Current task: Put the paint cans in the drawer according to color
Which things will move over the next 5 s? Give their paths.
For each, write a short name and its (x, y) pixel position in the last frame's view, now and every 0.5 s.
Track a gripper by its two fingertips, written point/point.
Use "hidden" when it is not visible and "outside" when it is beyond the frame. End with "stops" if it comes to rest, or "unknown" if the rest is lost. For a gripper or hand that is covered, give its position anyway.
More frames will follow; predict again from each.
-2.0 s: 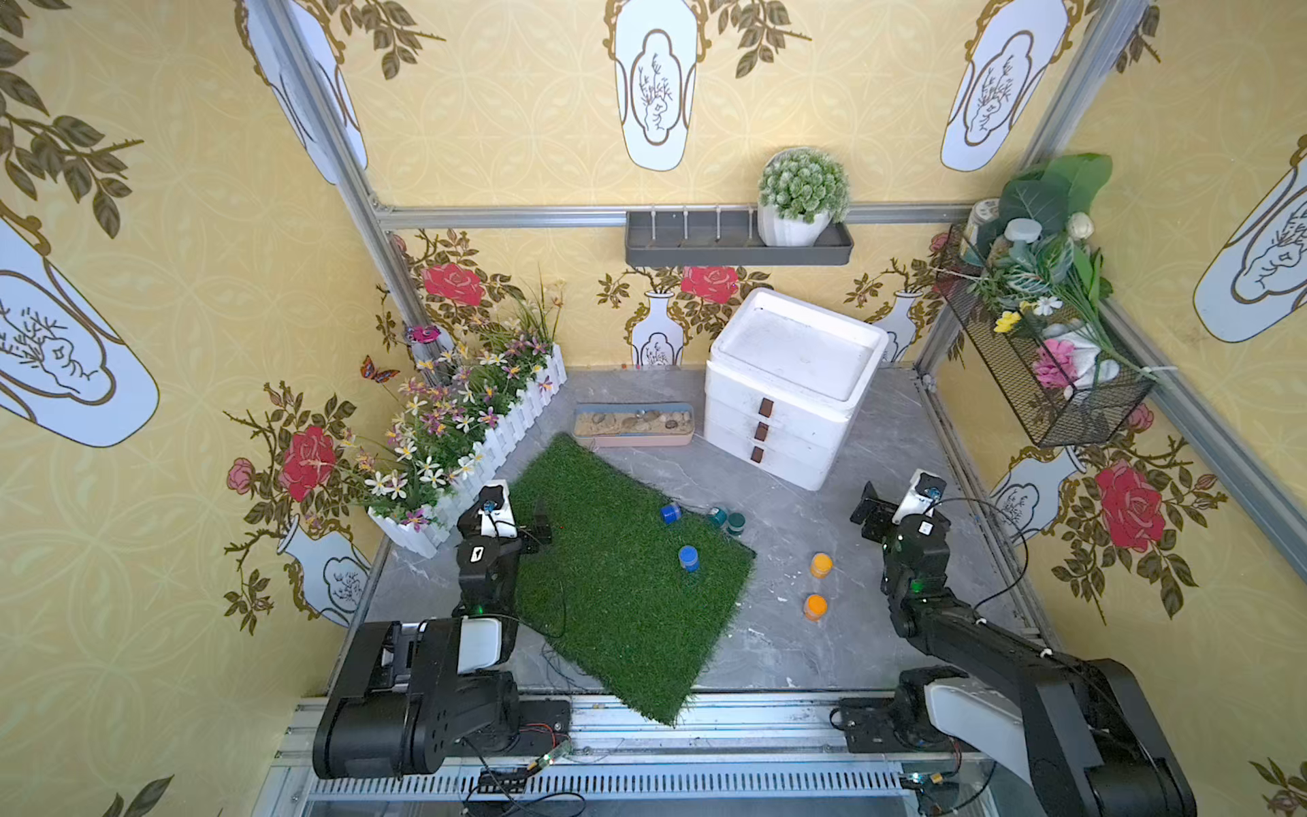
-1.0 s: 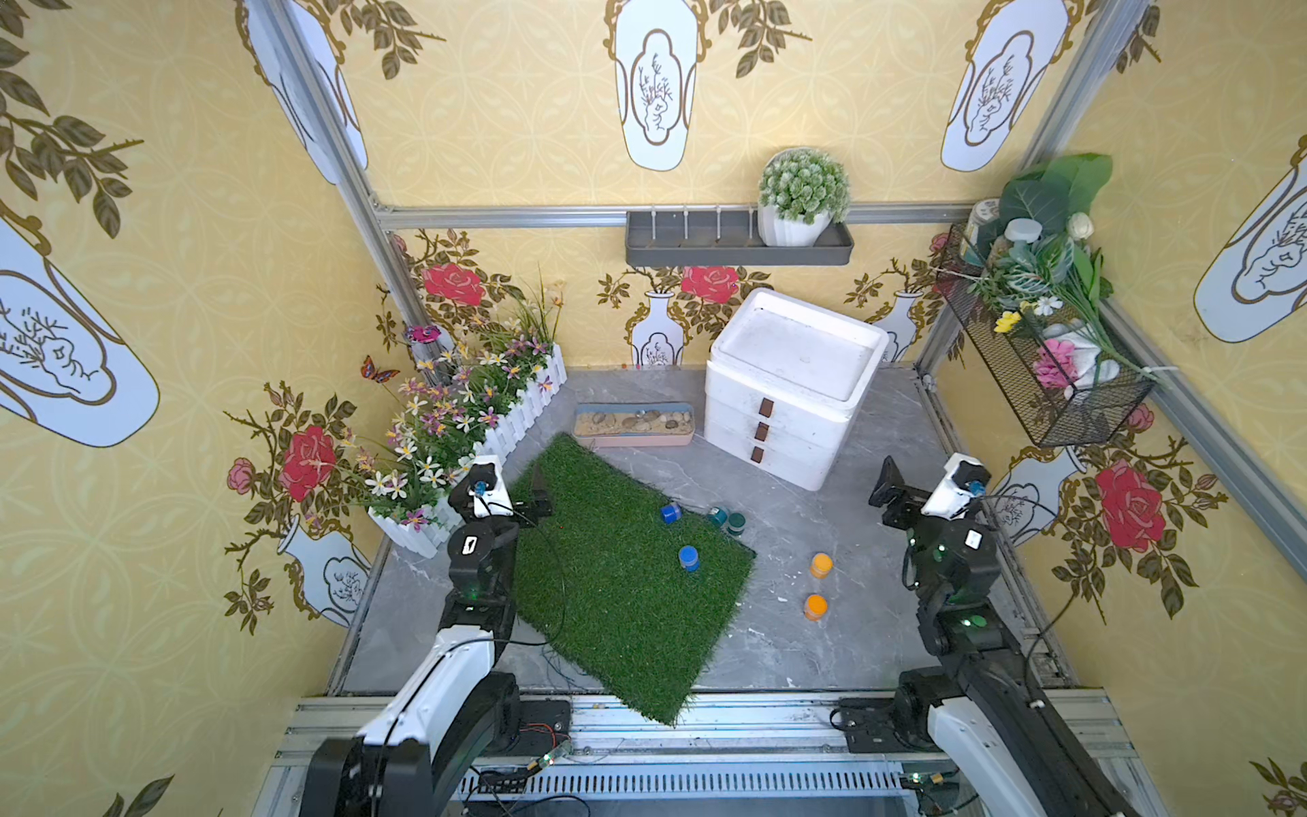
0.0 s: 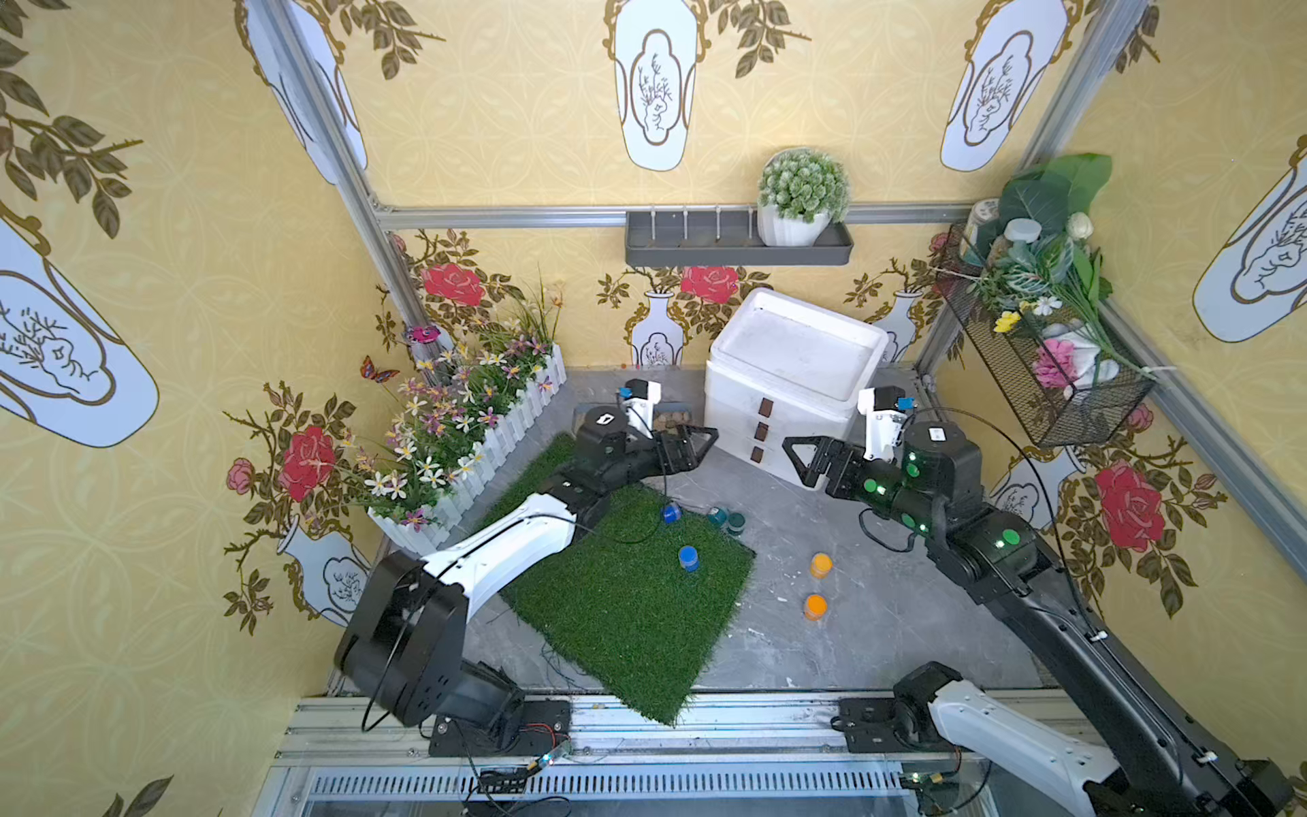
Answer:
white drawer with brown handle: (784, 388) (784, 388) (784, 388) (784, 388) (767, 415) stops
robot's left gripper: (683, 438)/(715, 432) (748, 410)/(776, 413) (762, 403)/(782, 407) (770, 408)/(772, 409) (752, 447)/(754, 447) (723, 444)/(751, 456) (626, 511)/(665, 510) (615, 502)/(651, 494) stops
robot's right gripper: (786, 441)/(826, 451) (833, 432)/(877, 453) (854, 418)/(891, 450) (850, 425)/(885, 458) (851, 440)/(886, 472) (843, 471)/(881, 498) (806, 561)/(858, 584) (796, 555)/(832, 570) (805, 556)/(832, 568) (808, 555)/(824, 562) (811, 547)/(828, 553)

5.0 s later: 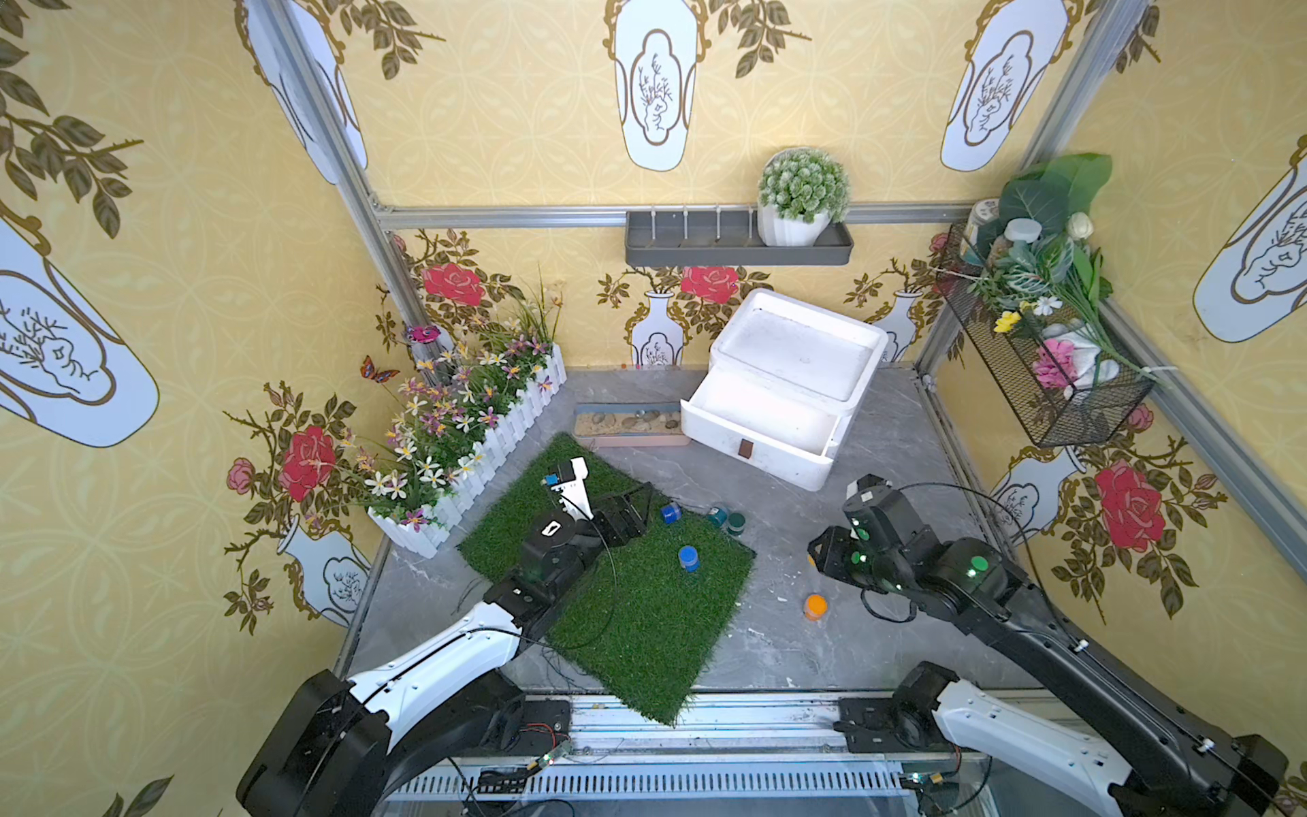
orange paint can: hidden (811, 431) hidden (805, 427) (790, 420) (767, 415) (744, 411) (713, 404) (715, 405) (733, 411) (729, 411)
robot's left gripper: (617, 494)/(651, 486) (632, 486)/(664, 481) (634, 488)/(666, 483) (643, 490)/(675, 486) (716, 504)/(755, 522) (774, 554)/(808, 585) (798, 578)/(827, 612) (814, 599)/(833, 625) (811, 604)/(823, 621) (774, 496)/(790, 508) (750, 367)/(769, 373)
robot's right gripper: (811, 547)/(828, 553) (808, 420)/(825, 428) (793, 413)/(811, 419) (784, 407)/(814, 417) (831, 492)/(862, 503) (886, 547)/(913, 578) (885, 549)/(907, 584) (885, 548)/(907, 583) (884, 545)/(906, 580) (880, 542)/(902, 575) (872, 537)/(895, 569)

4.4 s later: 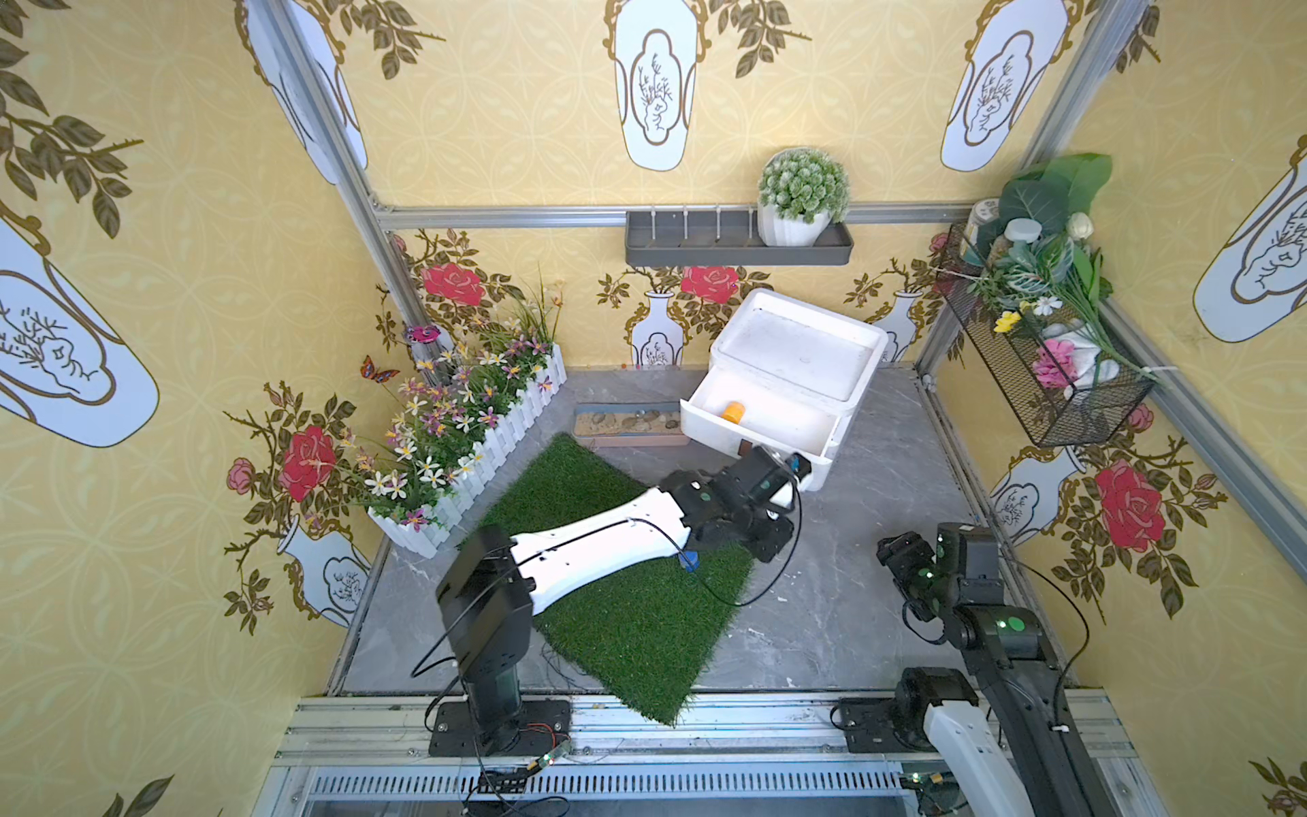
white drawer with brown handle: (766, 417) (766, 417) (766, 417) (766, 417) (766, 417) (766, 415) (768, 394) (768, 382) (756, 400) stops
orange paint can: (733, 411) (730, 411) (727, 411) (726, 411) (727, 411) (728, 409) (736, 385) (735, 372) (713, 388) hidden hidden
robot's left gripper: (775, 525)/(790, 538) (751, 369)/(769, 375) (742, 383)/(767, 393) (715, 372)/(760, 388) (606, 493)/(650, 486) (612, 499)/(653, 489) (612, 493)/(653, 484) (613, 492)/(654, 483) (614, 494)/(656, 486) (616, 492)/(657, 484) (605, 492)/(647, 483)
robot's right gripper: (881, 543)/(903, 577) (873, 538)/(895, 570) (872, 535)/(895, 567) (849, 521)/(872, 547) (739, 515)/(772, 512) (727, 465)/(744, 462) (755, 443)/(769, 441) (747, 424)/(762, 421) (747, 460)/(767, 454) (699, 439)/(712, 433) (705, 402)/(712, 400)

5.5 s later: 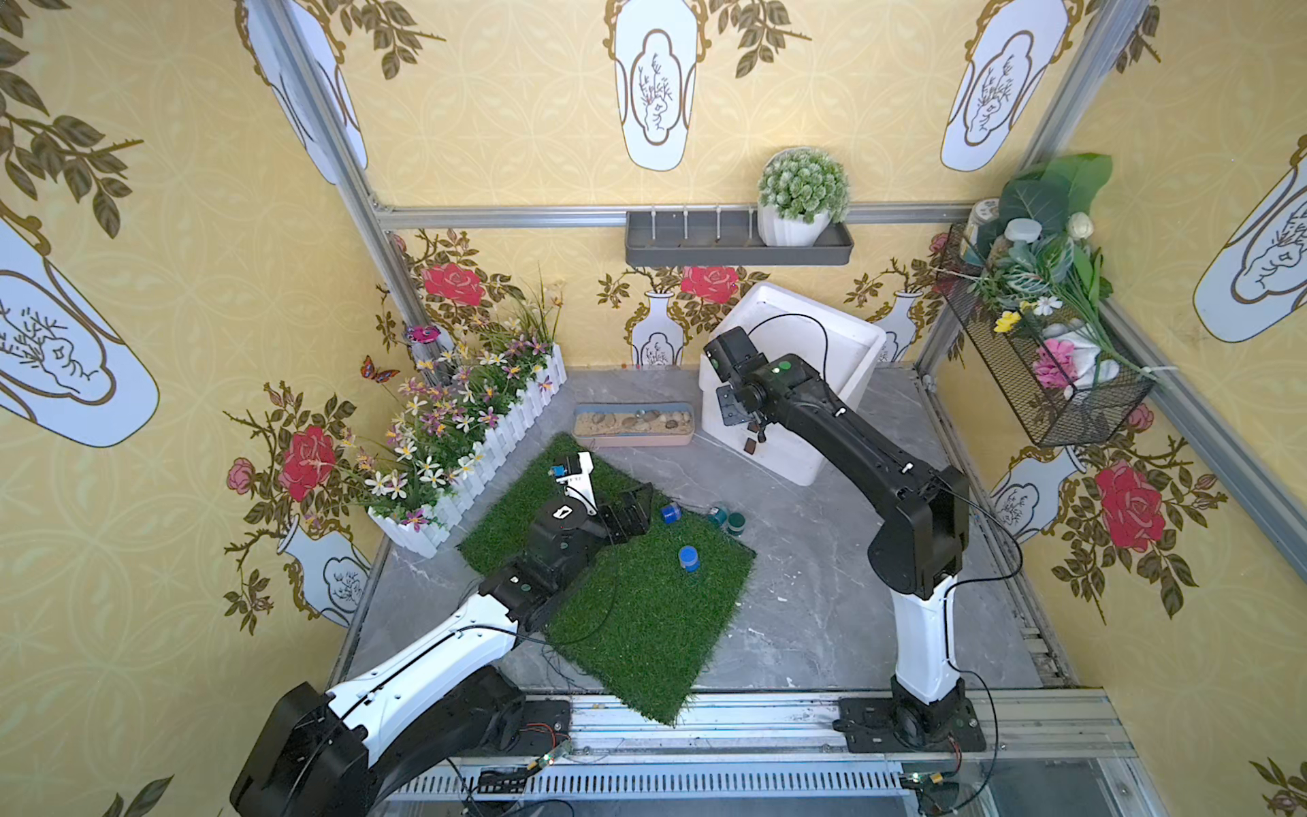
robot's left gripper: (609, 494)/(651, 487) (612, 493)/(654, 486) (642, 487)/(679, 484) (655, 487)/(691, 484) (658, 484)/(693, 482) (716, 462)/(748, 464) (744, 434)/(771, 439) (757, 429)/(780, 433) (770, 428)/(771, 429) (765, 436)/(767, 437) (754, 462)/(755, 462)
robot's right gripper: (748, 402)/(755, 400) (760, 404)/(770, 402) (753, 421)/(775, 415) (785, 432)/(811, 427) (778, 429)/(820, 420) (788, 470)/(829, 475) (844, 496)/(872, 524) (840, 494)/(867, 521) stops

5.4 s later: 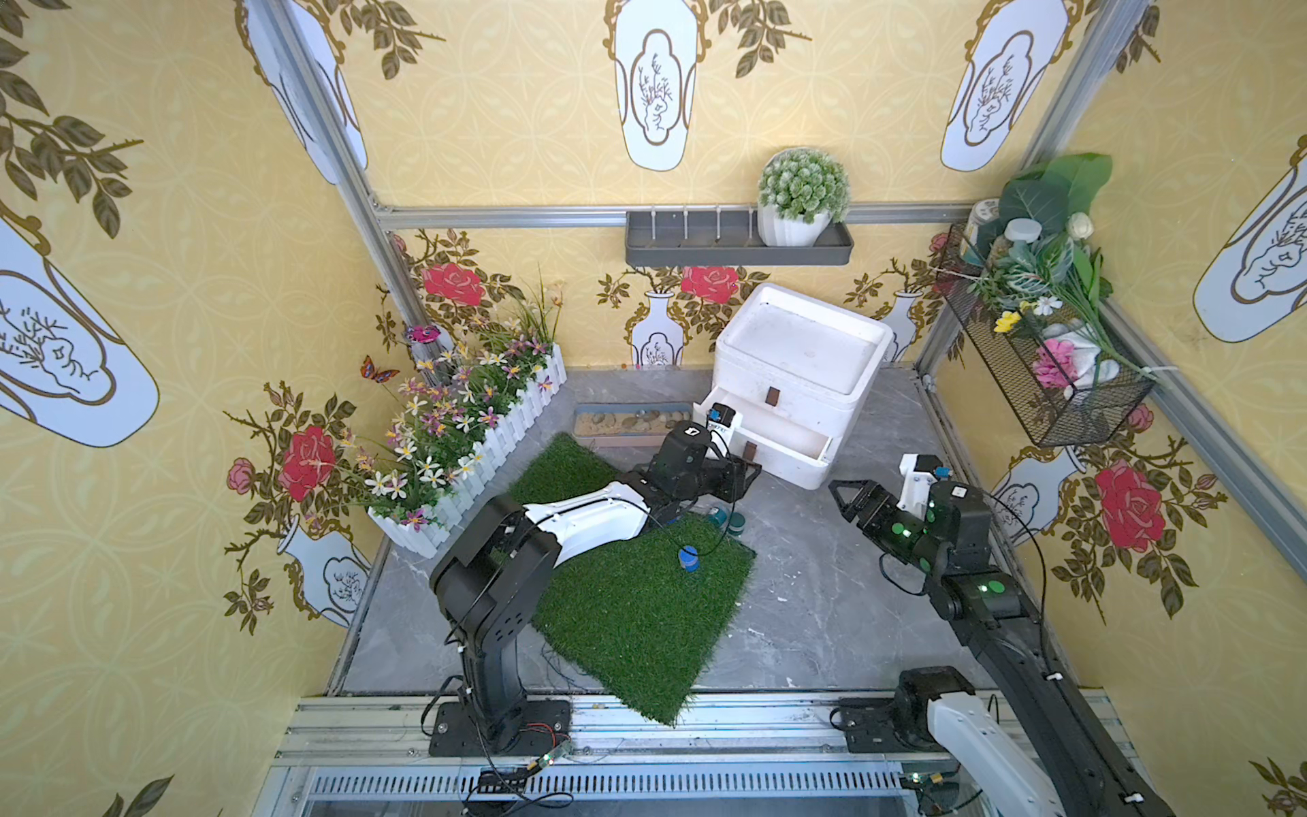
teal paint can: (735, 523) (735, 523) hidden hidden (735, 523) (735, 523) hidden hidden (786, 425) hidden hidden
robot's left gripper: (740, 460)/(761, 468) (633, 491)/(679, 499) (601, 510)/(644, 502) (597, 509)/(640, 500) (598, 507)/(641, 498) (600, 509)/(643, 499) (617, 501)/(658, 493) (632, 495)/(672, 491) (658, 487)/(697, 489) (701, 495)/(732, 510) (710, 502)/(727, 511)
robot's right gripper: (830, 484)/(854, 505) (749, 509)/(780, 513) (719, 525)/(758, 515) (726, 525)/(754, 518) (725, 525)/(746, 520) (732, 528)/(749, 523) (775, 469)/(794, 469) (788, 426)/(807, 428) (785, 429)/(820, 435) (827, 504)/(858, 522) (836, 501)/(862, 523)

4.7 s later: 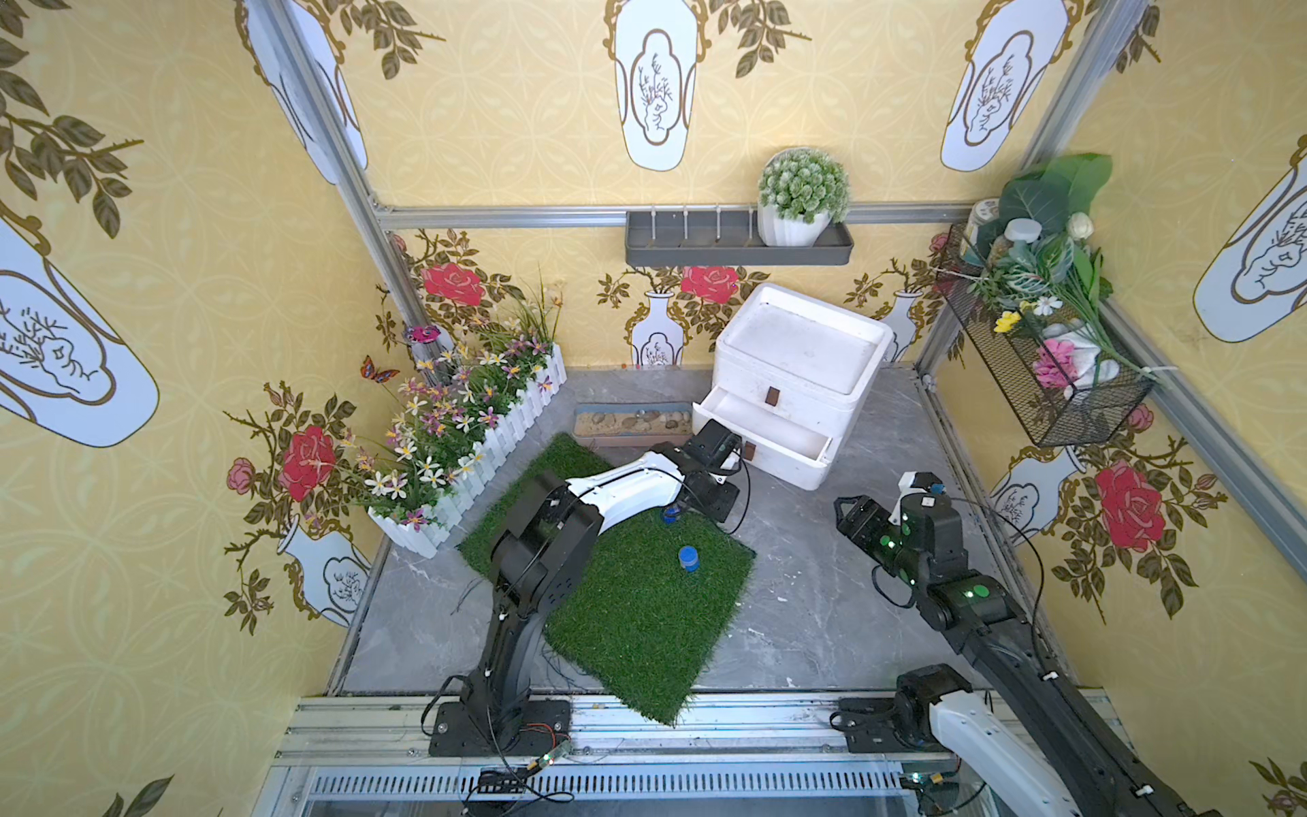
white drawer with brown handle: (768, 429) (768, 429) (768, 429) (768, 429) (768, 429) (768, 429) (768, 429) (772, 424) (779, 414) (784, 404) (784, 404)
robot's left gripper: (708, 496)/(731, 508) (708, 507)/(724, 516) (717, 483)/(731, 489) (755, 401)/(770, 406) (751, 395)/(779, 402) (697, 419)/(743, 434) (623, 482)/(669, 487) (615, 484)/(659, 482) (615, 482)/(659, 480) (619, 483)/(663, 480) (687, 471)/(720, 473)
robot's right gripper: (836, 502)/(863, 523) (836, 500)/(862, 523) (838, 495)/(863, 517) (840, 494)/(864, 516) (841, 497)/(866, 518) (767, 471)/(789, 482) (709, 458)/(734, 458) (737, 457)/(747, 454) (773, 434)/(783, 430) (776, 430)/(791, 423) (764, 470)/(805, 465)

